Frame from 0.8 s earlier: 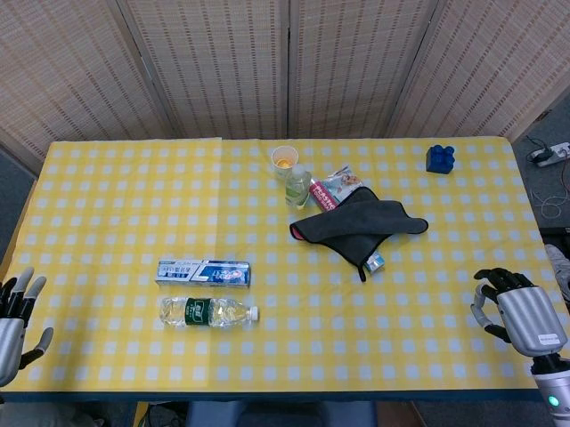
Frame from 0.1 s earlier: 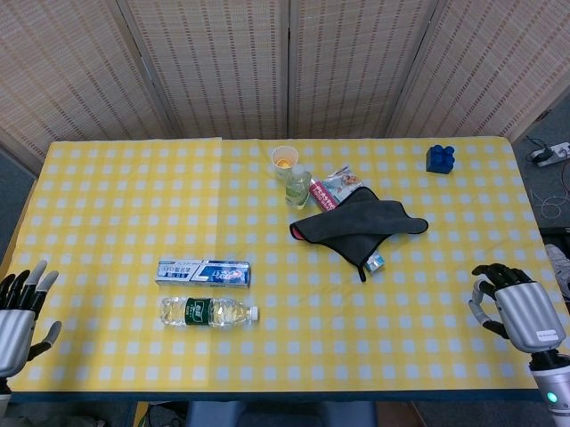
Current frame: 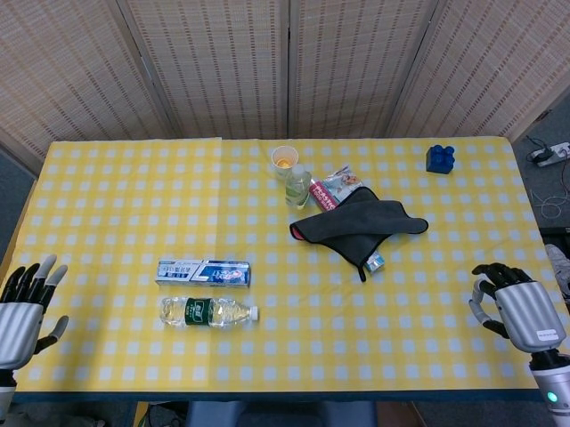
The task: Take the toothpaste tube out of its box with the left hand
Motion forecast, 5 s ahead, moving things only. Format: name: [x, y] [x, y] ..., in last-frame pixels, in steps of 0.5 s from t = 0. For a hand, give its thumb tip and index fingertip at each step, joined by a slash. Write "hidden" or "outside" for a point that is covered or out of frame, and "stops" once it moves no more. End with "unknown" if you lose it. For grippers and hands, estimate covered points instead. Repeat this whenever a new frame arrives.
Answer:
blue and white toothpaste box: [203, 273] [203, 273] [203, 273] [203, 273] [203, 273] [205, 271] [218, 257] [230, 233] [219, 220] [203, 222] [183, 230]
white toothpaste tube: hidden hidden hidden hidden hidden hidden hidden hidden [212, 230] [219, 230] [226, 231]
left hand: [65, 318]/[65, 266] [124, 293]/[141, 248] [162, 292]/[188, 249] [195, 292]/[226, 252] [209, 292]/[235, 256] [213, 287]/[235, 253] [221, 275]/[242, 238] [223, 253]/[244, 211] [212, 239]/[227, 195] [198, 240]/[215, 200] [175, 243]/[192, 207]

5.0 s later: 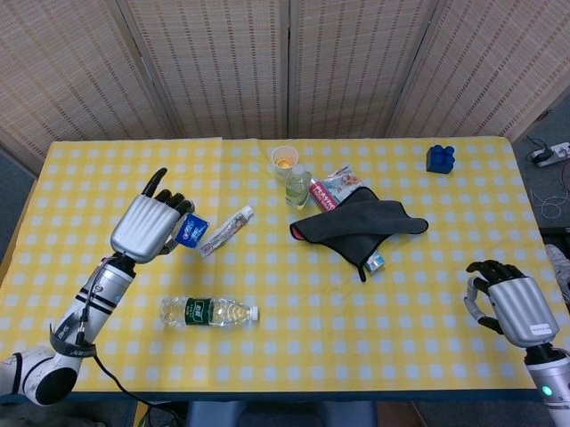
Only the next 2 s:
blue and white toothpaste box: [183, 230] [154, 244] [158, 264] [161, 280] [161, 280]
left hand: [175, 243]/[192, 207] [150, 253]/[162, 222] [156, 265]/[170, 228] [153, 276]/[167, 232] [123, 278]/[133, 224]

